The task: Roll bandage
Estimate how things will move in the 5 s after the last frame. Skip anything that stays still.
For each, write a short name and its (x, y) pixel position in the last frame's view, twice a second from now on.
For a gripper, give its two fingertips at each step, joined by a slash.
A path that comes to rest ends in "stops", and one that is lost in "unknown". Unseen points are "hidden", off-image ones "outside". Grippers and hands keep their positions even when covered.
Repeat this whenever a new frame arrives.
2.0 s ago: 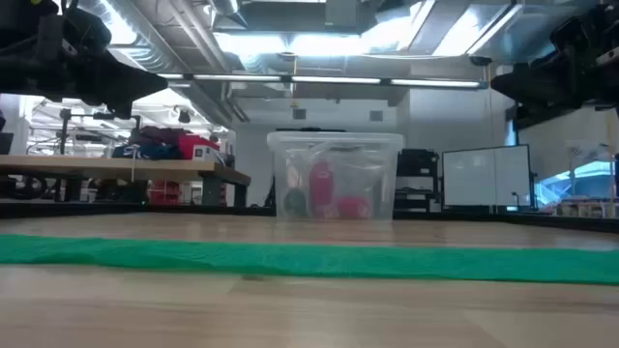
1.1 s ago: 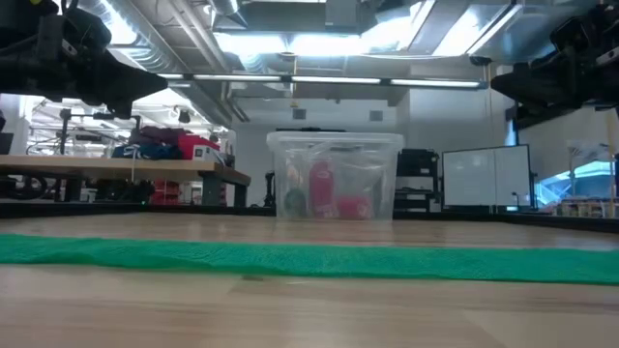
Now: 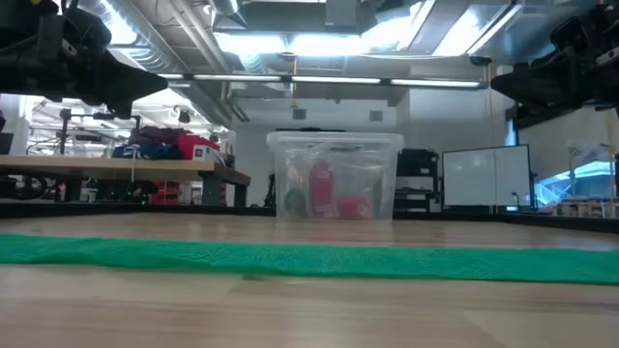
robot's left gripper: (166, 88)/(166, 87) (166, 88)/(166, 87) (166, 88)/(166, 87) (167, 73)/(167, 73) (176, 43)/(176, 42) (166, 65)/(166, 64) outside outside outside outside outside
robot's right gripper: (493, 88)/(491, 89) (493, 88)/(491, 89) (493, 88)/(491, 89) (489, 82)/(487, 85) (478, 91)/(478, 93) stops

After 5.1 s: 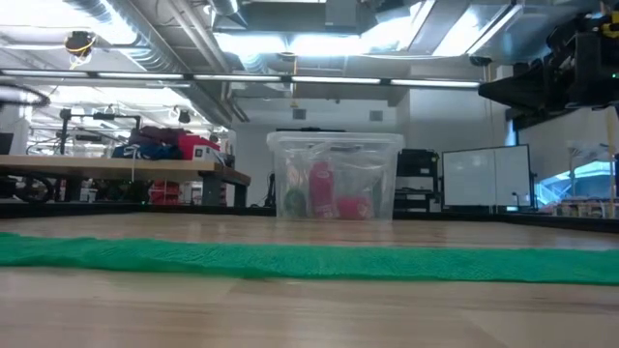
green bandage: (309, 261) (256, 244) (325, 216) (342, 207) (347, 202) (350, 198) stops
robot's left gripper: outside (10, 83)/(15, 78) (176, 53)/(178, 48) (258, 38)/(260, 35) (267, 55)/(267, 54) (281, 59)/(280, 59) (280, 59)/(279, 60) (278, 60)/(277, 60) (277, 60)/(276, 60) (278, 60)/(277, 60) (282, 58)/(281, 58)
robot's right gripper: (479, 93)/(478, 94) (482, 76)/(481, 77) (476, 83)/(475, 85) (434, 59)/(434, 60) (385, 60)/(386, 61) (343, 29)/(342, 38) (311, 15)/(310, 26) (313, 17)/(313, 27) (309, 30)/(309, 39) (312, 23)/(312, 32) (309, 30)/(309, 40)

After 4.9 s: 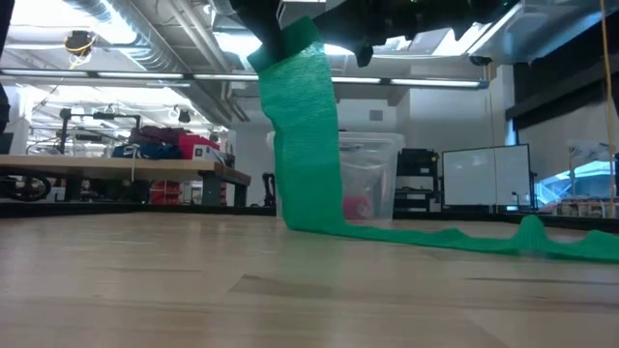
green bandage: (351, 198) (350, 198) (347, 200) (374, 194) (390, 184) (383, 180) (379, 176) (376, 173) (372, 169) (370, 160) (397, 146)
robot's left gripper: (282, 58)/(281, 58) (281, 59)/(280, 59) (279, 61)/(279, 60) (274, 22)/(275, 20) (280, 7)/(284, 5) outside outside outside outside outside outside
robot's right gripper: (309, 30)/(309, 39) (302, 34)/(303, 43) (303, 44)/(303, 45) (347, 37)/(347, 37) outside/(377, 0) outside outside outside outside outside/(372, 8) (398, 53)/(392, 67)

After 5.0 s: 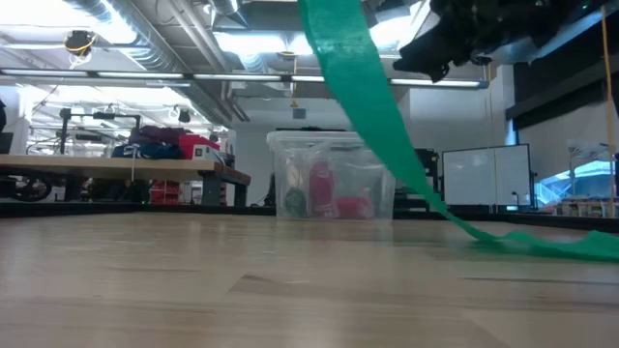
green bandage: (397, 146) (398, 140) (405, 136) (409, 140) (431, 116) (457, 85) (484, 53) (459, 8) (423, 28) (387, 48) (378, 46)
robot's left gripper: outside outside outside outside outside outside outside (278, 11)/(278, 11) (307, 60)/(308, 60) (325, 102)/(325, 103) (329, 89)/(329, 90)
robot's right gripper: (398, 53)/(392, 67) (379, 53)/(370, 72) (380, 43)/(369, 64) (367, 71)/(357, 88) (365, 85)/(358, 95) (383, 32)/(382, 33) outside outside outside outside outside

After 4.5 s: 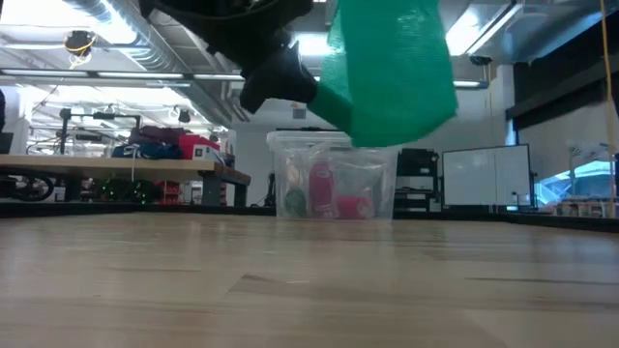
green bandage: (387, 48) (378, 46) (369, 44) (363, 47) (359, 54) (352, 81) (339, 114) (325, 113) (319, 108) stops
robot's left gripper: (325, 102)/(325, 103) (329, 89)/(329, 90) (336, 69)/(336, 70) (346, 7)/(346, 7) (328, 27)/(328, 26) (325, 76)/(325, 74) (328, 76)/(328, 75) (325, 4)/(326, 3) (321, 1)/(321, 1) (321, 3)/(322, 2) (321, 8)/(321, 8)
robot's right gripper: outside outside outside (299, 56)/(304, 62) (318, 62)/(325, 82) (328, 71)/(332, 92) (367, 69)/(365, 87) (445, 20)/(429, 45) (419, 19)/(402, 56) (406, 11)/(394, 35) outside

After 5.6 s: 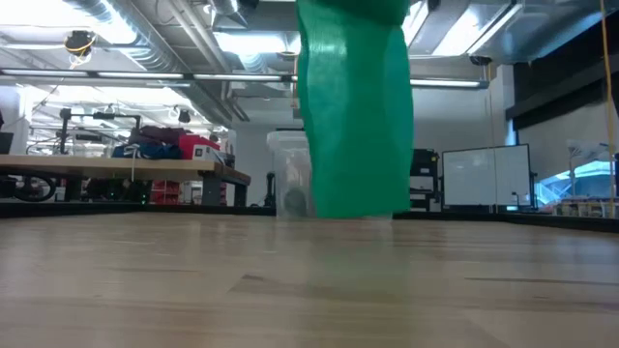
green bandage: (354, 93) (377, 82) (367, 104) (355, 114) (352, 115) (352, 114) (353, 116) (373, 115) (367, 114) (361, 114) (356, 116)
robot's right gripper: outside (417, 79)/(418, 87) (422, 33)/(420, 54) (464, 59)/(455, 86) (399, 8)/(392, 37) outside outside outside outside outside outside

